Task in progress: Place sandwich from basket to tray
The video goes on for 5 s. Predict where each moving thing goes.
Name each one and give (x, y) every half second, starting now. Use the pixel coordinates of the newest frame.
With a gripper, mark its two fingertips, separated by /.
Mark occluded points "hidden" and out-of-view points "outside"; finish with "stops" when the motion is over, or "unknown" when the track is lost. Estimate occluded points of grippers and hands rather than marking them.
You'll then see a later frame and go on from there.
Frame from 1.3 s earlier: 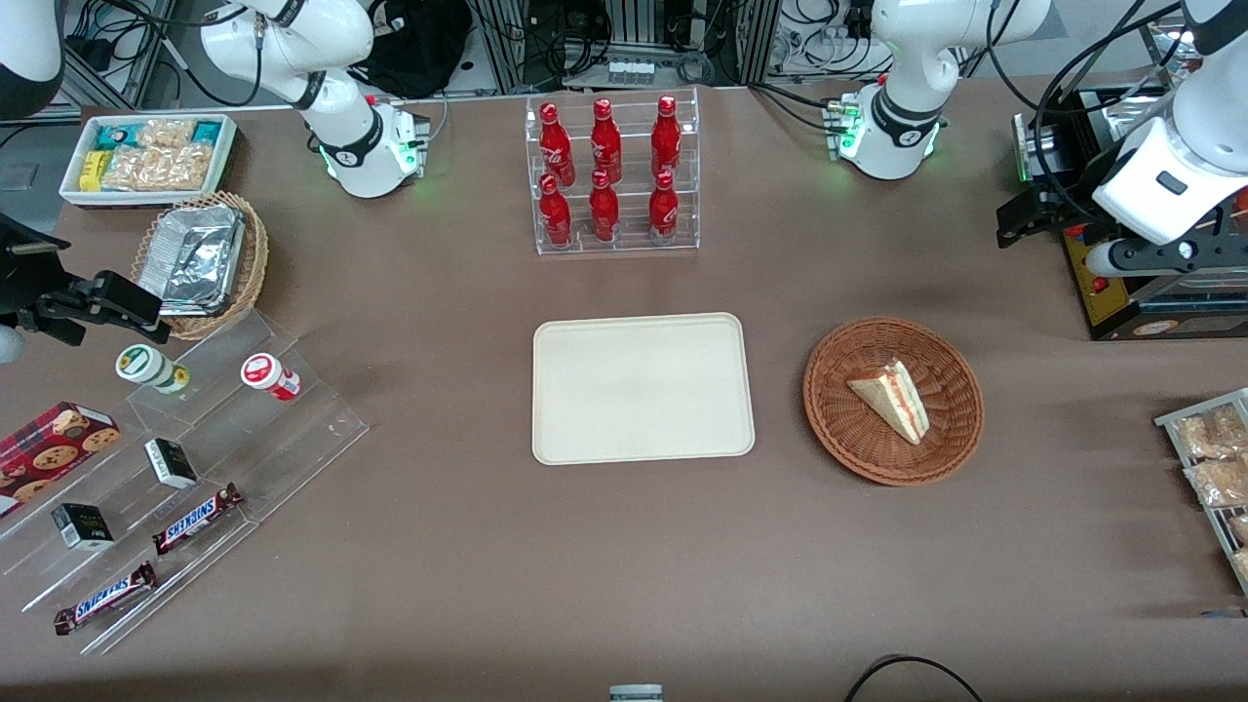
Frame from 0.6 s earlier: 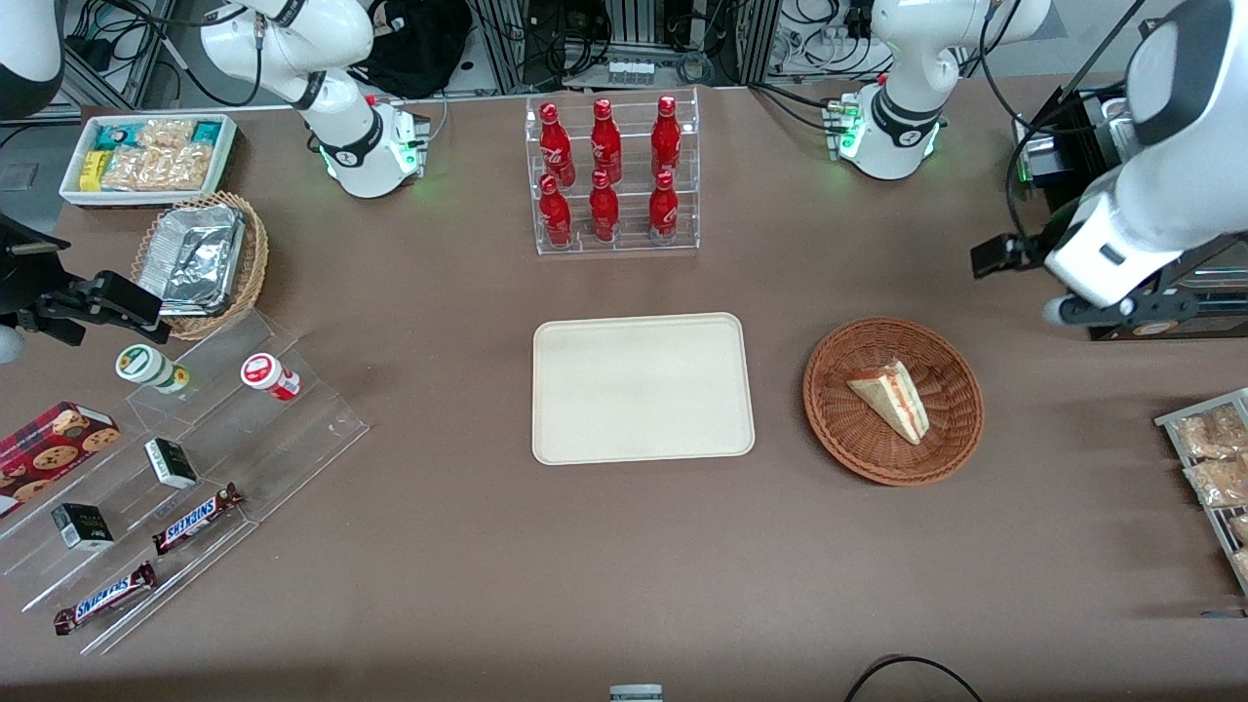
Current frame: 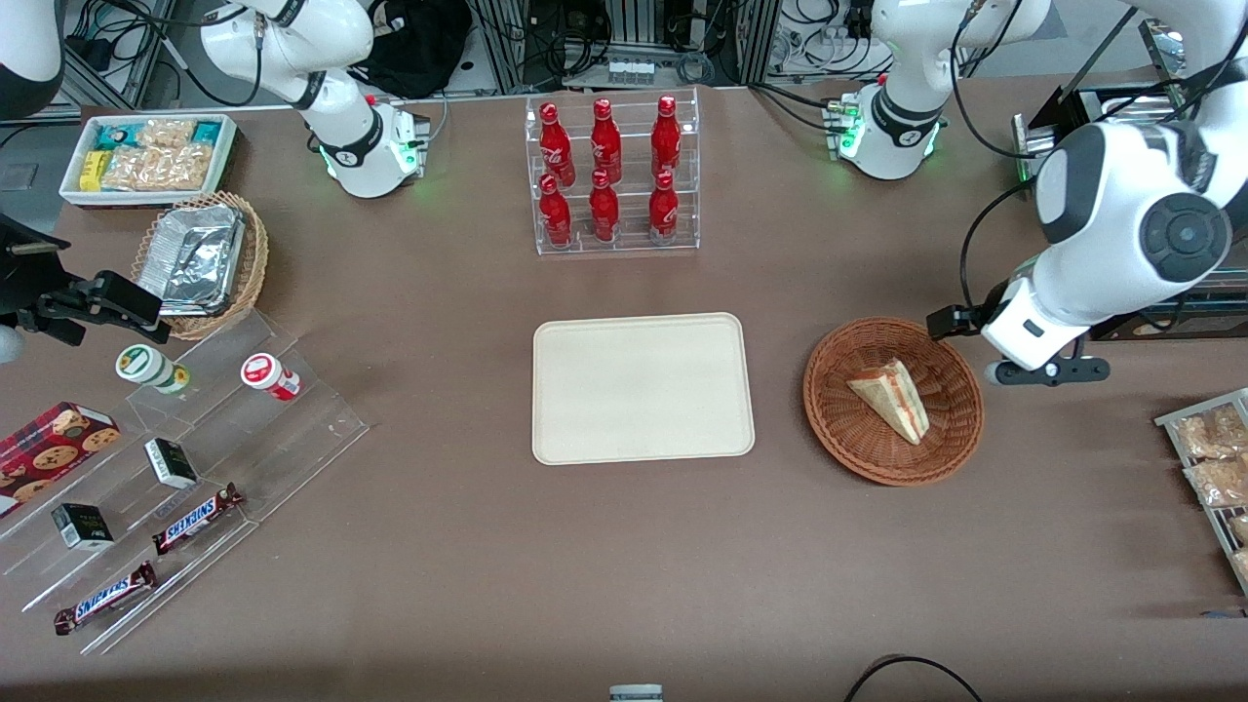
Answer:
triangular sandwich: (891, 398) (891, 398) (891, 398) (891, 398) (891, 398) (893, 397) (884, 394) (851, 390) (761, 386) (674, 384) (651, 390)
gripper: (935, 335)/(998, 332) (906, 356)/(962, 347) (886, 372)/(931, 345) (879, 385)/(914, 350) (873, 399)/(904, 364) (879, 391)/(892, 377) (897, 366)/(903, 360) (849, 362)/(857, 358) (752, 357)/(760, 355) (671, 356)/(679, 354) (647, 366)/(655, 365)

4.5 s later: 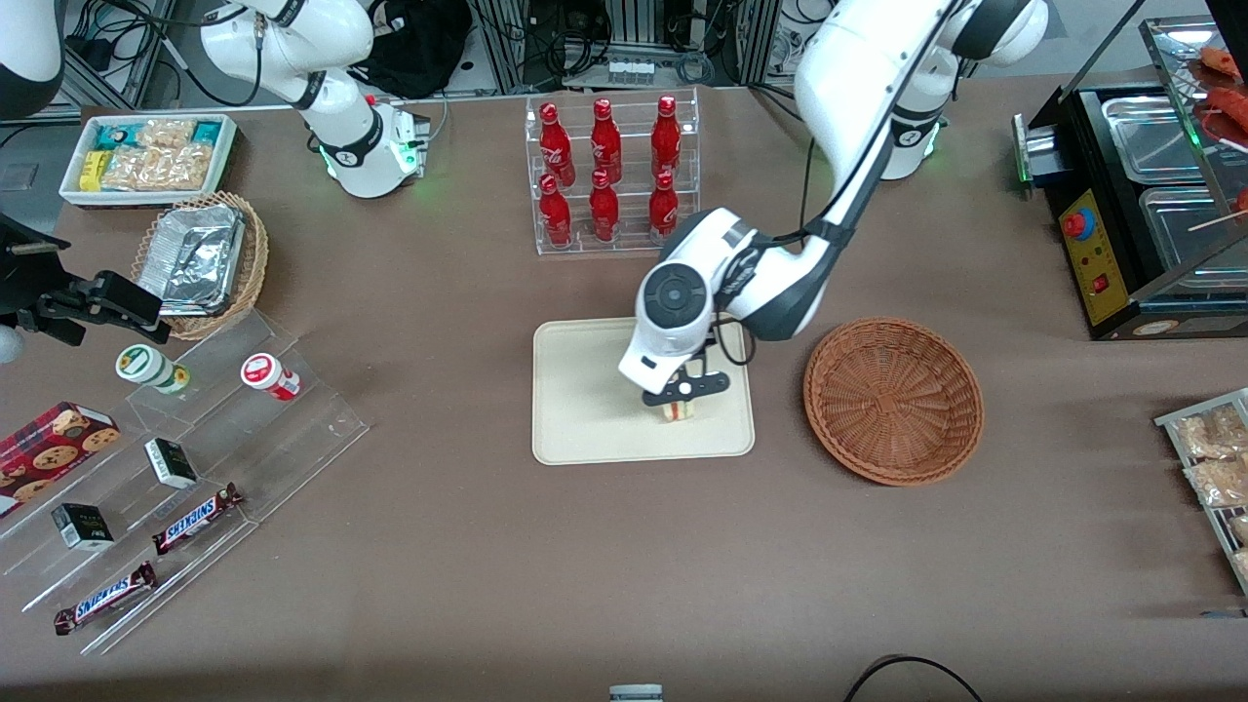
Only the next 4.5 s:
triangular sandwich: (671, 384) (650, 390) (640, 395) stops
gripper: (669, 356)/(677, 354) (647, 367)/(654, 365) (639, 375)/(646, 374) (618, 376)/(650, 368) (626, 358)/(680, 344) (698, 357)/(757, 342) (802, 363)/(866, 350) (856, 328)/(922, 319) (920, 291)/(990, 292) (976, 263)/(1050, 264)

